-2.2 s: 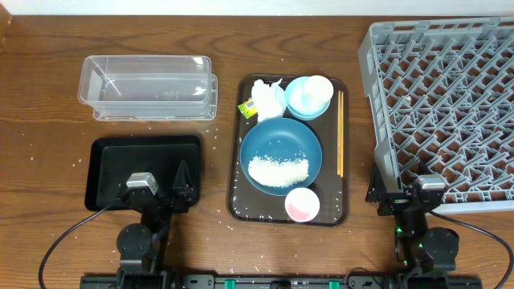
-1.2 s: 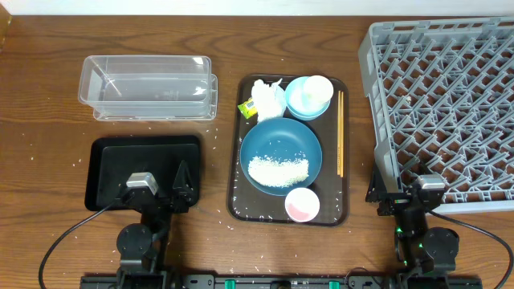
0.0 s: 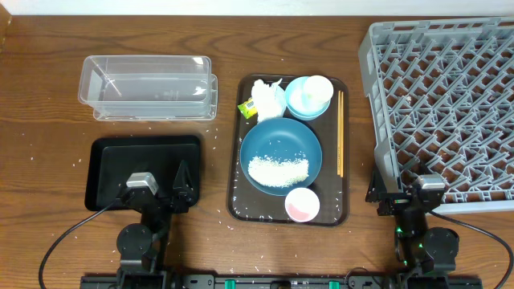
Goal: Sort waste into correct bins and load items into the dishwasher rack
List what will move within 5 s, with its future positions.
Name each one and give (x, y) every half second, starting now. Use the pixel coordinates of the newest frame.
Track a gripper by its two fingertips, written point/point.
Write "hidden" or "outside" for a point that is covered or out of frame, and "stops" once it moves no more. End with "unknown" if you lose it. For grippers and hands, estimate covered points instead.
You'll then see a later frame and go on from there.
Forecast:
robot's right gripper: (374, 164)/(417, 163) (374, 164)/(417, 163) (366, 165)/(403, 161) (396, 158)/(423, 146) (382, 99)/(427, 84) (308, 81)/(351, 64) (298, 99)/(336, 82) (278, 83)/(314, 66) (286, 92)/(315, 83) (295, 91)/(315, 86) (299, 95)/(312, 92)

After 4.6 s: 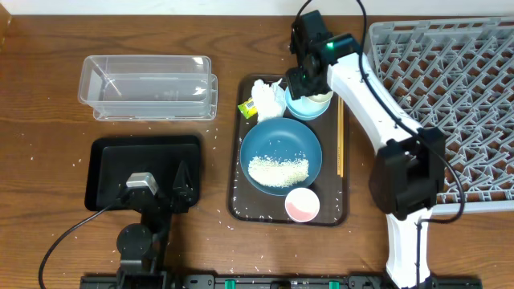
white cup: (316, 92) (316, 92) (316, 92) hidden hidden (455, 33) (475, 43) (465, 50) (447, 55) (449, 59) (455, 61)
robot's right gripper: (295, 93)/(315, 88) (301, 94)/(313, 92) (298, 98)/(310, 95) (305, 98)/(305, 98) (317, 71)/(317, 71) (440, 30)/(440, 30) (489, 33)/(489, 33) (473, 44)/(473, 44) (457, 43)/(457, 43) (464, 49)/(464, 49) (473, 53)/(472, 56)

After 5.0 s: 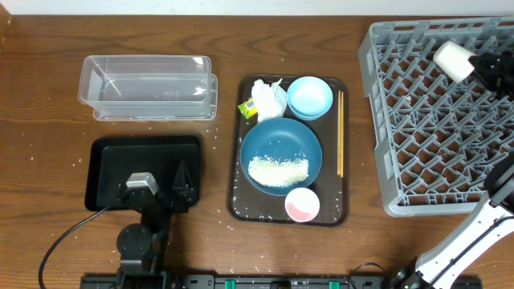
white cup: (455, 61) (459, 77) stops
light blue bowl: (309, 98) (309, 98) (309, 98) (309, 98) (309, 98) (309, 98) (308, 98) (310, 96) (315, 92) (383, 63) (478, 30)
robot's right gripper: (473, 53)/(472, 56) (489, 72)/(490, 77) (508, 60)/outside (371, 57)/(400, 63) (300, 67)/(319, 63) (284, 97)/(297, 93) (287, 102)/(296, 99) (284, 108)/(292, 106) (293, 106)/(293, 106) (354, 50)/(354, 50) (487, 6)/(487, 6)

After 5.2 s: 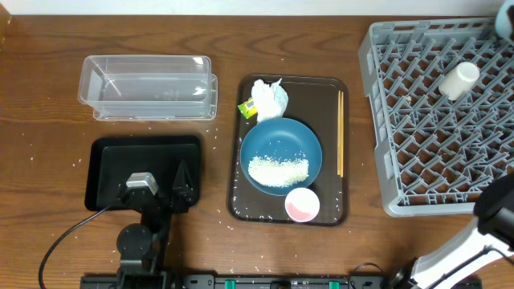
light blue bowl: (512, 20) (507, 35) (501, 49) (502, 62) (504, 76) (505, 81) (505, 81) (505, 82) (505, 86) stops
robot's right gripper: outside outside outside outside outside outside outside outside outside outside (417, 26)/(440, 36)

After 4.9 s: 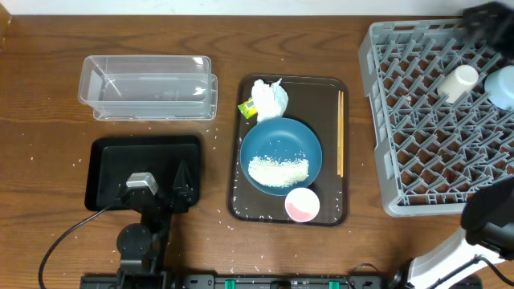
wooden chopstick: (339, 133) (339, 133) (339, 133) (339, 133) (339, 133) (335, 132) (335, 127) (346, 101) (405, 68) (402, 69) (390, 79)
robot's right gripper: (450, 13)/(477, 27) (349, 84)/(373, 87) (327, 110)/(340, 110) (328, 112)/(340, 112) (334, 110)/(345, 110) (330, 112)/(342, 112) (336, 115)/(336, 115) (349, 83)/(349, 83) (414, 47)/(414, 47) (401, 48)/(402, 48) (378, 64)/(405, 65)

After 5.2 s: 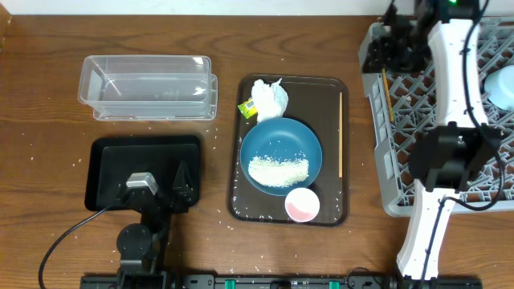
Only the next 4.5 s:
wooden chopstick: (341, 134) (341, 134) (341, 134) (337, 135) (340, 125) (374, 78) (393, 73) (386, 85) (386, 85) hidden
robot's right gripper: (362, 73)/(387, 73) (326, 91)/(346, 89) (328, 118)/(345, 117) (326, 128)/(344, 127) (331, 126)/(331, 126) (391, 55)/(391, 55) (387, 60)/(408, 60) (362, 76)/(386, 75) (285, 72)/(319, 63) (275, 81)/(311, 72)

